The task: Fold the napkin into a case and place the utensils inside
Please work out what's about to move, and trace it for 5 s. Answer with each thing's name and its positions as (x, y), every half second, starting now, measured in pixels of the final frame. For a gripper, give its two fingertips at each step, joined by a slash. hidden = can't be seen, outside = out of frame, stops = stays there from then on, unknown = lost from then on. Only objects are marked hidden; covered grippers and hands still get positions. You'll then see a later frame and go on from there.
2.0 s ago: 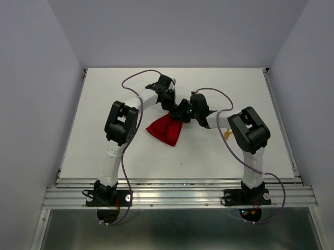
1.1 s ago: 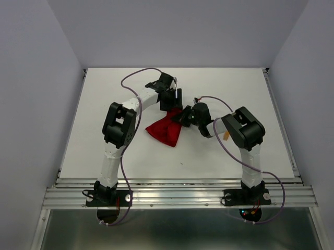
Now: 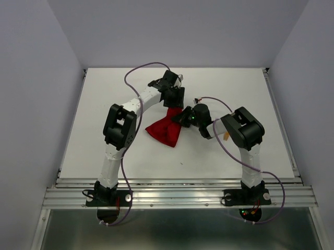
robot's left gripper: (175, 107)/(183, 108) (176, 110)/(183, 111) (177, 110)/(183, 111) (178, 113)/(178, 113) (179, 114)/(179, 114) (183, 114)/(183, 114) (182, 110)/(182, 110) (182, 110)/(182, 110) (181, 112)/(181, 112) stops
robot's right gripper: (171, 118)/(171, 118) (171, 118)/(172, 119) (182, 110)/(185, 112) (189, 114)/(192, 117) (186, 110)/(190, 111) (184, 122)/(188, 121) (179, 119)/(183, 117) (181, 120)/(184, 119) (183, 118)/(183, 118) stops

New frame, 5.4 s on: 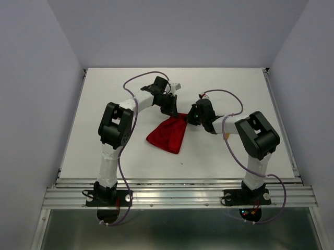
robot's left gripper: (178, 117)/(178, 117) (178, 120)/(178, 120) (179, 121)/(179, 121) (181, 119)/(181, 119) (184, 118)/(184, 118) (183, 118)/(183, 118) (183, 118)/(183, 118) (179, 117)/(186, 118) (181, 117)/(181, 117) stops

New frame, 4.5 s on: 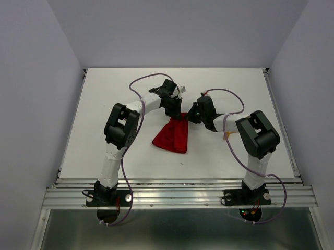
red cloth napkin: (173, 134) (174, 134) (175, 134) (175, 134) (176, 134) (176, 134) (177, 134) (178, 133) stops
robot's left gripper: (181, 119)/(181, 119) (182, 119)/(182, 119) (184, 120)/(184, 120) (183, 119)/(184, 119) (175, 113)/(185, 115) (161, 128)/(172, 129) (160, 141)/(167, 141) (164, 142)/(164, 142) (171, 134)/(171, 134) (173, 136)/(173, 136) (170, 139)/(170, 139)

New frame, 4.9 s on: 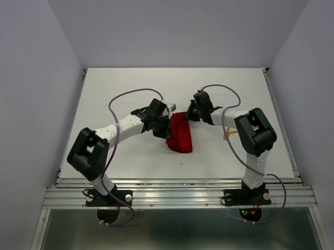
robot's left gripper: (171, 139)/(171, 139) (170, 139)/(170, 139) (169, 139)/(169, 139) (170, 140)/(170, 140) (174, 140)/(174, 140) (177, 140)/(177, 140) (177, 141)/(177, 141) (177, 141)/(177, 141) (180, 144)/(180, 144) stops
robot's right gripper: (184, 116)/(184, 116) (183, 112)/(190, 115) (182, 133)/(182, 133) (176, 142)/(176, 142) (174, 141)/(174, 141) (172, 139)/(172, 139) (179, 133)/(181, 133) (182, 139)/(188, 141) (181, 141)/(181, 141) (179, 141)/(179, 141) (181, 140)/(187, 143)

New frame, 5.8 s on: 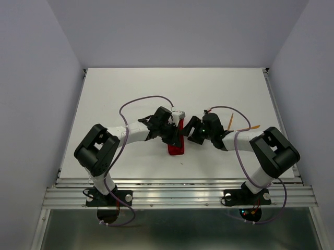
robot's left gripper: (181, 145)/(181, 145) (181, 144)/(181, 144) (182, 145)/(182, 145) (173, 142)/(184, 146) (173, 128)/(173, 128) (175, 131)/(175, 131) (176, 130)/(176, 130) (177, 131)/(177, 131) (177, 131)/(177, 131) (177, 129)/(177, 129) (176, 120)/(176, 120)
robot's right gripper: (178, 133)/(186, 138) (174, 133)/(182, 138) (177, 138)/(177, 138) (177, 139)/(177, 139) (177, 139)/(177, 139) (175, 136)/(180, 139) (180, 141)/(183, 142) (181, 140)/(181, 140) (176, 149)/(176, 149) stops

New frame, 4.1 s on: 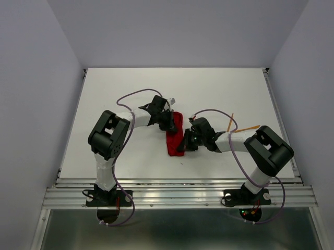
robot's left gripper: (177, 131)/(177, 131) (178, 126)/(178, 126) (176, 120)/(176, 120) (178, 122)/(178, 122) (179, 119)/(179, 119) (176, 121)/(176, 121) (179, 127)/(179, 127) (182, 127)/(182, 127) (184, 122)/(184, 122) stops
robot's right gripper: (176, 149)/(176, 149) (176, 149)/(176, 149) (176, 149)/(176, 149) (176, 149)/(176, 149) (176, 149)/(176, 149) (176, 149)/(176, 149) (176, 149)/(176, 149) (176, 148)/(176, 148) (176, 148)/(176, 148) (181, 135)/(186, 136) (190, 116)/(190, 116)

